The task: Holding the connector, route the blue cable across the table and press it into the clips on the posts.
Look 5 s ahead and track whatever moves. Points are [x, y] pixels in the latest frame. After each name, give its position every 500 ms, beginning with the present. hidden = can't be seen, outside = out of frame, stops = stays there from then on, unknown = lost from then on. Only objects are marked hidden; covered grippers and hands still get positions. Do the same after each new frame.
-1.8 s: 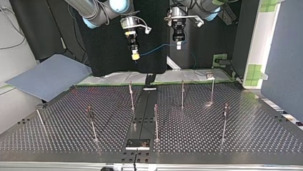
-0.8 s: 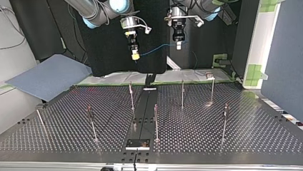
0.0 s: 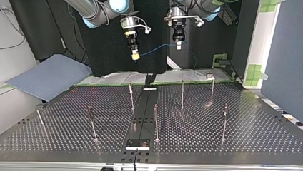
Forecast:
blue cable with connector: [176, 45] [176, 45] [176, 45] [176, 45] [176, 45] [176, 45] [176, 45] [178, 45] [179, 44] [182, 49] [187, 53]
robot's left gripper: [179, 49] [179, 49] [179, 49] [179, 49] [179, 49] [179, 49] [179, 49] [180, 49] [181, 48] [184, 55] [191, 60]
robot's right gripper: [136, 56] [136, 56] [136, 56] [136, 56] [136, 56] [136, 56] [136, 56] [140, 52] [140, 51] [147, 59] [152, 69]

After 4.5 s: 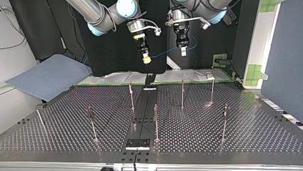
blue cable with connector: [182, 49] [187, 53] [194, 58] [202, 65] [209, 74] [214, 82] [218, 91] [219, 96] [220, 100] [222, 101] [222, 103]
robot's left gripper: [184, 55] [191, 60] [201, 65] [214, 74] [224, 82] [230, 91] [244, 103] [241, 108] [244, 113] [243, 111] [245, 113]
robot's right gripper: [147, 59] [152, 69] [155, 74] [159, 76] [167, 80] [171, 88] [174, 97] [179, 107] [179, 109] [184, 109] [185, 109]

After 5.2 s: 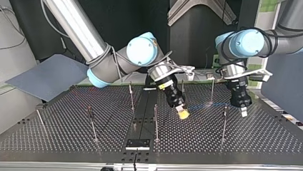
blue cable with connector: [223, 104] [221, 104] [221, 107] [220, 107] [218, 106] [217, 105] [217, 105] [217, 105] [217, 105] [217, 107] [217, 109]
robot's left gripper: [245, 116] [242, 119] [247, 125] [248, 121] [249, 112] [240, 104] [233, 97] [222, 93] [216, 105] [211, 116] [212, 119]
robot's right gripper: [184, 112] [181, 113] [178, 117] [175, 117] [173, 116] stops

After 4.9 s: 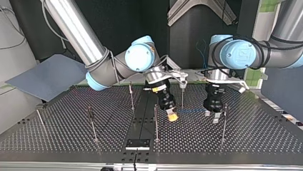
blue cable with connector: [217, 109] [217, 109] [216, 103] [214, 95] [212, 87] [212, 85] [211, 87] [210, 91] [210, 96] [208, 96] [207, 96]
robot's left gripper: [212, 119] [215, 118] [211, 107] [207, 93] [203, 87] [200, 83] [197, 80] [196, 84] [195, 89] [196, 94] [199, 103]
robot's right gripper: [173, 114] [174, 114] [174, 110] [173, 100] [169, 94] [167, 82] [166, 79] [160, 84] [159, 86] [154, 89] [151, 92]

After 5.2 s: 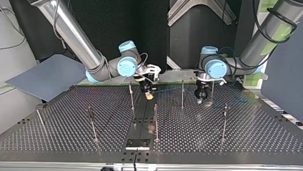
blue cable with connector: [206, 96] [207, 95] [205, 92] [205, 91] [204, 91] [204, 92] [203, 94] [202, 94] [202, 95] [201, 96] [199, 96]
robot's left gripper: [200, 103] [201, 97] [196, 87] [192, 82] [177, 81] [172, 86] [169, 88] [170, 92] [171, 92] [171, 92] [171, 95]
robot's right gripper: [150, 94] [151, 93] [150, 92] [148, 92] [145, 93] [144, 93] [144, 93] [144, 93] [143, 94] [143, 94] [140, 99]

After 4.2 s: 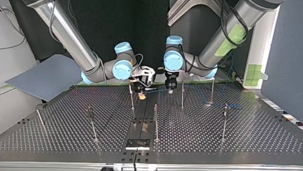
blue cable with connector: [202, 95] [200, 96] [199, 96] [197, 97] [193, 102] [193, 105] [191, 107] [190, 109] [188, 106] [186, 103] [184, 96]
robot's left gripper: [171, 93] [171, 93] [172, 96] [173, 100] [174, 106] [170, 110] [171, 116] [174, 124] [173, 120] [170, 112] [161, 98]
robot's right gripper: [143, 94] [143, 96] [139, 100] [133, 103] [126, 108] [128, 107] [126, 110] [118, 113] [115, 114] [110, 115] [109, 115]

